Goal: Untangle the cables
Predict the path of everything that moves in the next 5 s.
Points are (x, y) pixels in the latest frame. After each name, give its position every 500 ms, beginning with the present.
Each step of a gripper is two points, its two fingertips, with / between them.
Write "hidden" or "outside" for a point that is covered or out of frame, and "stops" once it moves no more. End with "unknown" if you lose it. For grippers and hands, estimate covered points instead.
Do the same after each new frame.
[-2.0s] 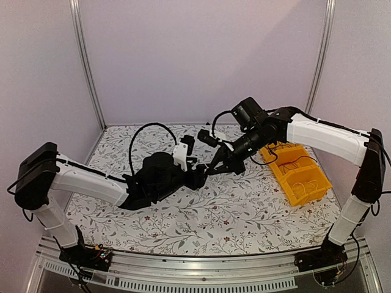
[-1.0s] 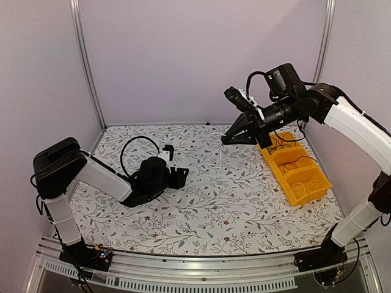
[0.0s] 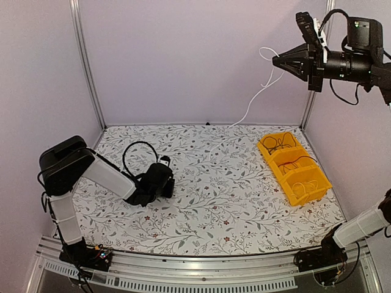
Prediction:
white cable: (254, 96) (287, 64) (273, 83) (267, 137) (247, 137) (246, 137) (246, 138) (246, 139) (246, 140) (253, 147) (280, 152)
robot's left gripper: (161, 180)/(172, 183) (160, 180)/(170, 182) (157, 180)/(170, 183) (156, 160)/(171, 163) (165, 136)/(180, 141) (174, 134)/(189, 137) (166, 168)/(180, 172) (155, 177)/(167, 188) (140, 169)/(155, 183) (158, 143)/(176, 152) (156, 147)/(173, 158)
robot's right gripper: (274, 61)/(274, 61) (303, 26)/(303, 26) (295, 41)/(295, 41) (258, 114)/(258, 114) (249, 129)/(249, 129) (248, 131)/(248, 131) (248, 132)/(248, 132) (248, 133)/(248, 132) (248, 135)/(248, 134) (257, 141)/(257, 141) (293, 125)/(293, 124)

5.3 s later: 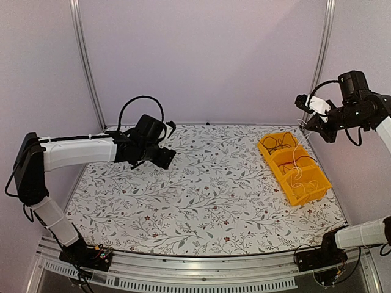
white cable: (298, 156) (303, 179) (301, 186) stops
robot's left gripper: (155, 147)/(172, 157) (155, 147)/(172, 158) (156, 148)/(173, 158) (156, 148)/(173, 159) (155, 147)/(172, 158) (147, 147)/(162, 151) (151, 179)/(162, 179) (159, 178)/(165, 177) (167, 163)/(167, 163) (191, 146)/(191, 146) (181, 132)/(181, 132)
robot's right gripper: (306, 127)/(306, 127) (308, 158)/(308, 158) (301, 182)/(302, 181) (305, 191)/(307, 186) (311, 154)/(314, 144) (250, 154)/(251, 146) (220, 185)/(221, 178) (221, 190)/(222, 183) (222, 190)/(222, 183) (219, 172)/(221, 160) (216, 170)/(218, 159)

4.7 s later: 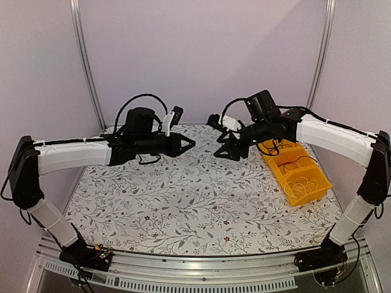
white cable: (177, 195) (177, 195) (177, 195) (177, 195) (177, 195) (185, 196) (211, 196) (230, 195) (235, 193) (263, 174) (281, 171)
robot's left gripper: (194, 144)/(194, 144) (166, 152)/(166, 152) (155, 171)/(155, 171) (156, 171)/(156, 171) (156, 171)/(156, 171) (149, 164)/(149, 164) (127, 153)/(127, 153) (112, 149)/(112, 149) (124, 155)/(124, 155) (172, 135)/(172, 135) (245, 145)/(245, 145)
robot's right gripper: (215, 156)/(219, 143) (214, 183)/(216, 174) (192, 187)/(193, 179) (177, 189)/(180, 182) (170, 189)/(173, 182) (181, 192)/(181, 191) (235, 197)/(235, 197) (242, 192)/(242, 192) (244, 192)/(244, 192) (268, 167)/(268, 167) (312, 182)/(313, 180)

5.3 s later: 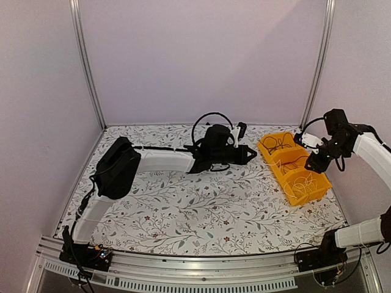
white cable: (291, 172) (291, 172) (290, 172) (289, 172) (289, 172) (289, 172) (292, 174) (299, 176) (302, 180) stops
robot's left gripper: (255, 154)/(255, 154) (256, 155)/(256, 155) (256, 156)/(256, 156) (256, 156)/(256, 156) (255, 153)/(255, 153) (253, 155)/(253, 155) (234, 152)/(239, 152) (220, 157)/(225, 157) (221, 157)/(225, 156) (222, 160)/(226, 159) (220, 165)/(225, 164)
robot's right gripper: (306, 168)/(312, 158) (288, 163)/(294, 151) (274, 167)/(277, 151) (271, 165)/(273, 152) (274, 165)/(274, 150) (270, 168)/(270, 161) (280, 157)/(280, 156) (305, 165)/(305, 165) (317, 169)/(317, 168) (327, 179)/(327, 178) (314, 177)/(314, 176)

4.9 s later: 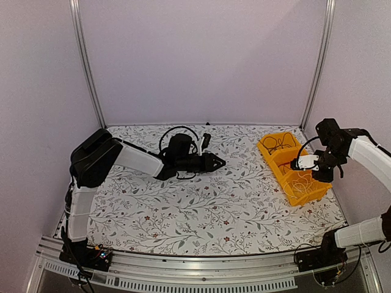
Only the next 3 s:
robot's left gripper: (220, 164)/(225, 164) (220, 165)/(225, 164) (220, 165)/(225, 164) (219, 166)/(223, 166) (205, 153)/(212, 154) (193, 142)/(201, 144) (156, 114)/(169, 118)
robot's right gripper: (315, 176)/(315, 176) (311, 182)/(311, 181) (310, 189)/(311, 189) (317, 179)/(319, 168) (322, 180)/(324, 166) (294, 129)/(305, 112) (288, 103)/(305, 97)

